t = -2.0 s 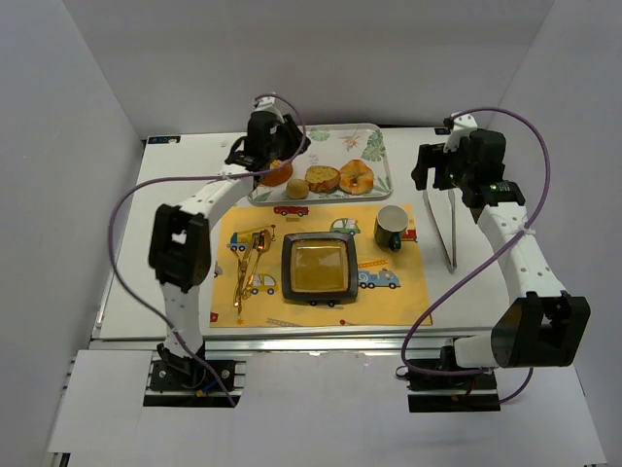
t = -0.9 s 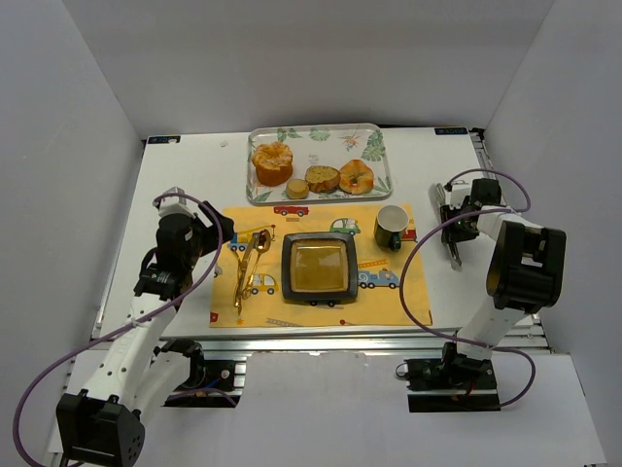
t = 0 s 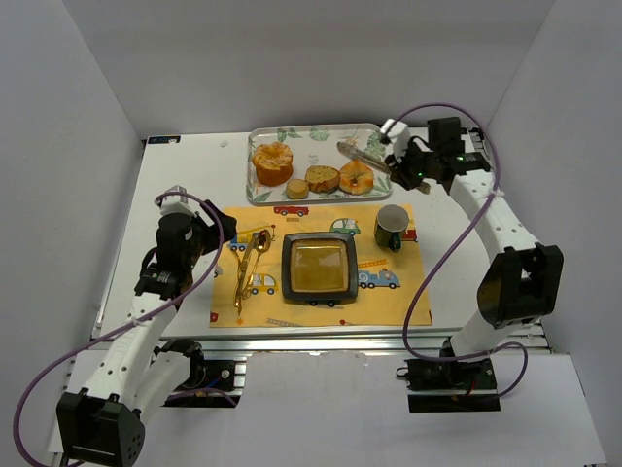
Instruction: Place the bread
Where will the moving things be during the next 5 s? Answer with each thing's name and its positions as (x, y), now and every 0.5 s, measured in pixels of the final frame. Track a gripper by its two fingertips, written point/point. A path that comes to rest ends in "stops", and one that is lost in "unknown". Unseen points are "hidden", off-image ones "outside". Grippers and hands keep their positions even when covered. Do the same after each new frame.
metal tongs: (382, 166) (360, 176) (349, 179) (339, 167) (313, 167) (303, 165) (302, 165) (305, 162) (320, 164) (353, 250) (360, 258)
large round orange bread: (272, 164) (272, 164) (272, 164) (272, 164) (272, 164) (271, 165) (270, 165) (270, 161) (277, 159) (308, 252) (316, 264)
robot's right gripper: (393, 177)/(397, 172) (365, 184)/(367, 175) (351, 193)/(352, 182) (346, 177)/(347, 166) (321, 172)/(321, 160) (316, 170)/(316, 158) (316, 173)/(316, 161) (313, 167)/(313, 166) (354, 182)/(354, 179) (379, 256)/(379, 253) (382, 265)/(381, 252)

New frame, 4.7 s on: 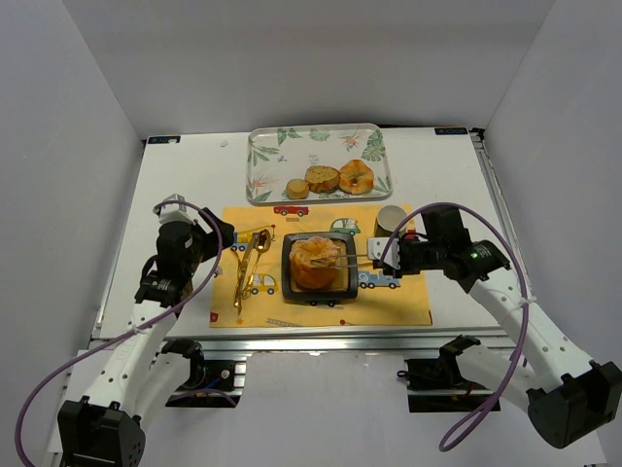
metal tongs: (357, 261) (364, 255) (370, 224) (377, 191) (376, 184) (368, 186) (364, 193) (367, 211) (369, 230) (372, 245) (390, 230)
seeded bread slice: (323, 179) (323, 179) (323, 179) (323, 179) (323, 179) (322, 179) (321, 185) (318, 207) (316, 228) (314, 248) (315, 251)
robot's right gripper: (380, 263)/(380, 254) (383, 264)/(382, 252) (379, 205)/(381, 196) (385, 189)/(385, 179) (382, 182)/(380, 169) (379, 186)/(377, 173) (376, 174)/(376, 172) (385, 167)/(385, 164) (396, 225)/(396, 222) (398, 258)/(397, 250) (400, 263)/(399, 250)

